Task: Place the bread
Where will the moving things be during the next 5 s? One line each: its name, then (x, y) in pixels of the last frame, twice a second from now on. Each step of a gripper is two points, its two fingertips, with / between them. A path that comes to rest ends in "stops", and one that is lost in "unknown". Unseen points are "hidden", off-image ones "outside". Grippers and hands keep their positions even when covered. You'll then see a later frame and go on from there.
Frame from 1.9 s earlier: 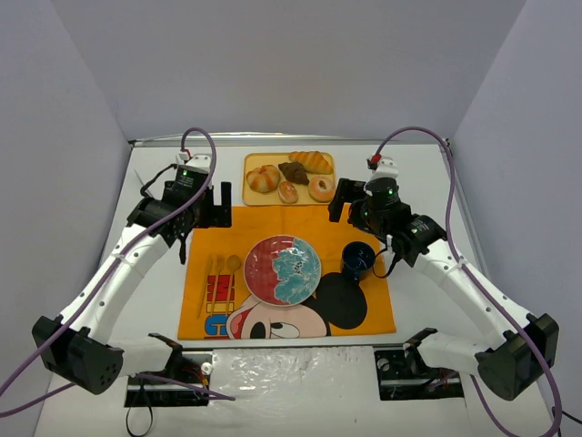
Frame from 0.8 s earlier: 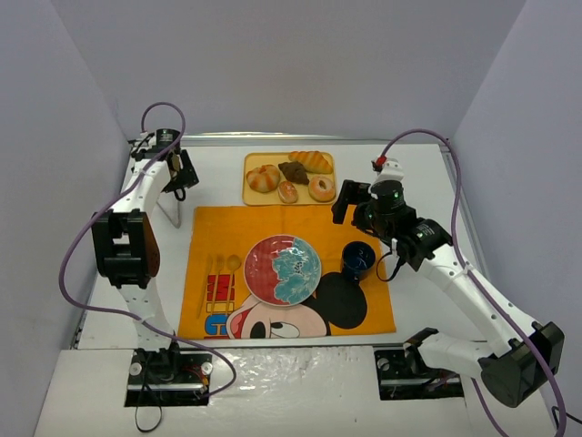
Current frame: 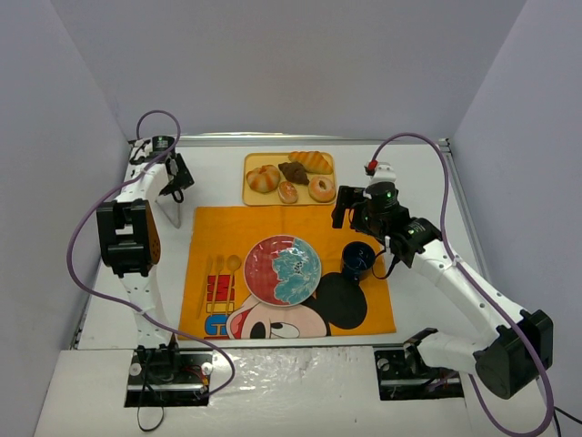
metal tongs: (166, 194) (166, 194) (166, 194) (166, 194) (166, 194) (165, 195) (164, 197) (180, 191) (188, 178) (205, 181) (226, 183)
robot's left gripper: (157, 199)/(184, 188) (153, 208)/(180, 196) (157, 209)/(182, 197) (158, 207)/(183, 195) (159, 207)/(180, 197) (165, 205)/(174, 201) (167, 209)/(171, 207) (180, 195)/(184, 193) (186, 188)/(197, 185) (192, 192)/(206, 190) (222, 199)/(237, 199)
robot's right gripper: (333, 214)/(367, 215) (334, 216)/(367, 217) (333, 218)/(366, 219) (332, 221)/(364, 221) (331, 221)/(364, 222) (331, 222)/(363, 223) (333, 225)/(365, 225) (334, 226)/(366, 227) (334, 226)/(366, 226) (337, 223)/(370, 225) (350, 214)/(384, 220)

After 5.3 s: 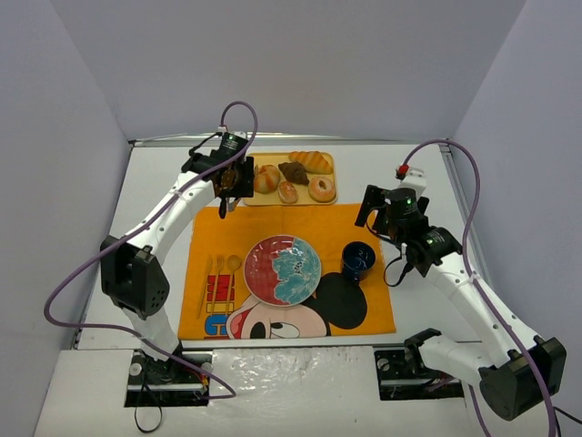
metal tongs: (242, 182) (254, 181) (263, 180) (263, 180) (263, 180) (262, 181) (261, 181) (258, 178) (255, 176) (260, 184) (268, 209)
large round bread roll: (263, 178) hidden hidden hidden hidden (263, 178) hidden hidden (256, 170) (263, 178) (274, 201)
robot's left gripper: (232, 194)/(247, 194) (244, 189)/(259, 190) (254, 187)/(269, 189) (251, 189)/(266, 192) (252, 190)/(266, 193) (255, 193)/(265, 195) (255, 196)/(262, 198) (250, 190)/(258, 192) (247, 187)/(254, 188) (257, 191)/(263, 193) (258, 202)/(265, 205)
robot's right gripper: (361, 211)/(395, 219) (364, 214)/(399, 221) (367, 214)/(402, 221) (368, 214)/(403, 222) (369, 214)/(404, 222) (369, 215)/(404, 223) (369, 215)/(404, 224) (369, 216)/(404, 224) (369, 216)/(404, 224) (369, 217)/(403, 225) (368, 221)/(402, 228)

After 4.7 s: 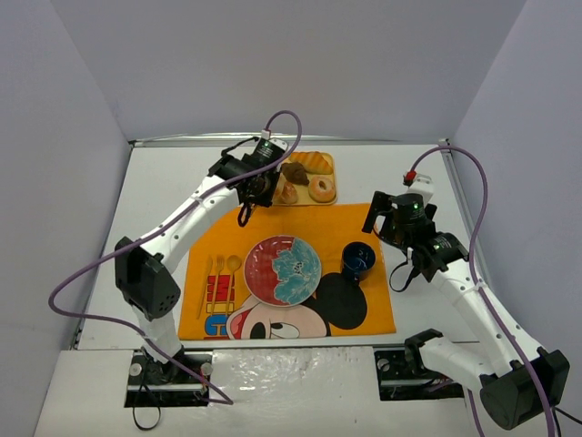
metal tongs: (265, 191) (271, 224) (277, 254) (278, 273) (278, 275) (275, 262) (243, 209) (208, 174) (186, 156) (173, 165) (169, 177)
large round bread roll: (269, 185) (278, 215) (285, 243) hidden hidden (293, 260) stops
robot's left gripper: (258, 198)/(264, 200) (261, 226)/(268, 229) (264, 259)/(271, 262) (275, 274)/(282, 278) (269, 273)/(288, 284) (264, 260)/(286, 270) (224, 213)/(247, 216) (195, 187)/(216, 185) (177, 173)/(196, 168) (168, 187)/(186, 180) (164, 193)/(181, 186)
robot's right gripper: (369, 218)/(403, 226) (367, 221)/(402, 229) (367, 221)/(401, 228) (367, 221)/(401, 229) (367, 222)/(401, 230) (367, 222)/(401, 230) (366, 222)/(400, 230) (364, 220)/(398, 228) (363, 220)/(396, 228) (359, 221)/(392, 228) (357, 222)/(390, 228)

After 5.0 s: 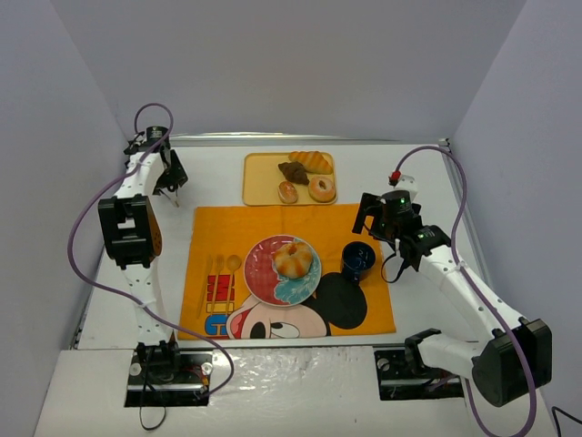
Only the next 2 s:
metal tongs: (168, 176) (173, 188) (173, 195) stops
robot's left gripper: (163, 193)/(180, 186) (165, 201)/(185, 193) (164, 203)/(186, 194) (160, 191)/(185, 181) (196, 194)/(224, 190)

